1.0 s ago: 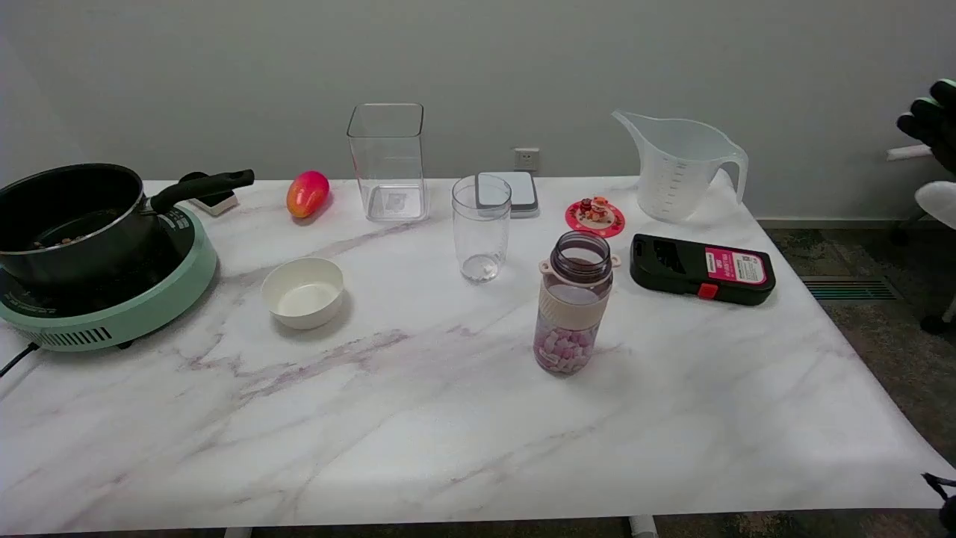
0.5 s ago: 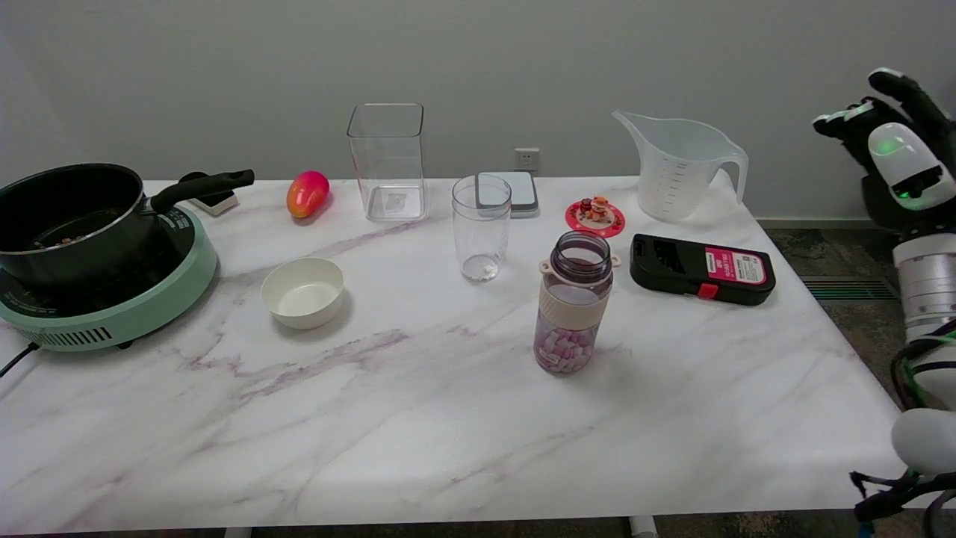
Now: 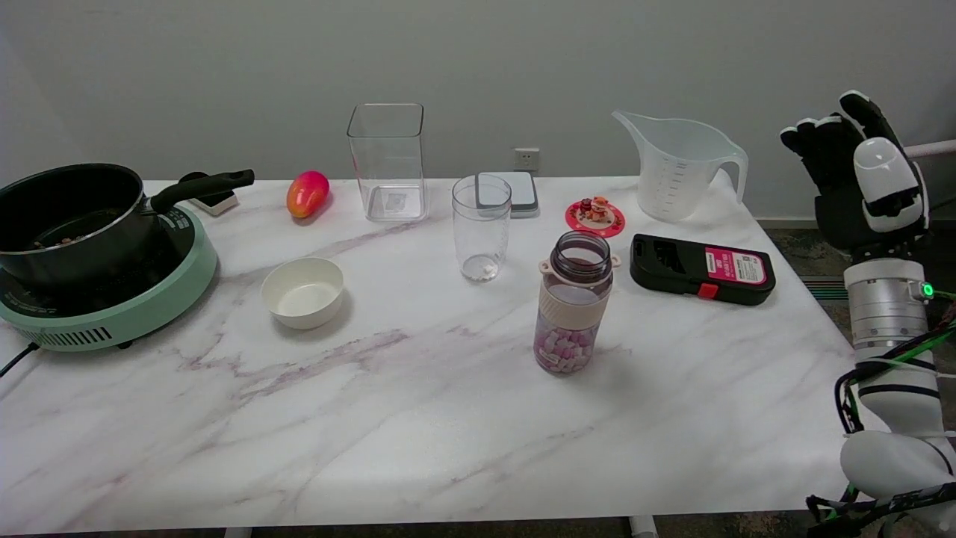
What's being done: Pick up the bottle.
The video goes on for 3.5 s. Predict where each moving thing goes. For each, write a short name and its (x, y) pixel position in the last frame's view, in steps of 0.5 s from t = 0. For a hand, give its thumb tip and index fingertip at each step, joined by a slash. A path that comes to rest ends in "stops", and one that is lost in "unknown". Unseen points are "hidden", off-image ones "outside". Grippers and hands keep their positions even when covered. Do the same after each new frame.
right robot hand: (869, 145)/(847, 97) (802, 205)/(786, 117) (742, 259)/(732, 157) (683, 313)/(678, 198) (631, 344)/(634, 225) (590, 342)/(605, 230) (559, 335)/(583, 238) (539, 321)/(574, 249)

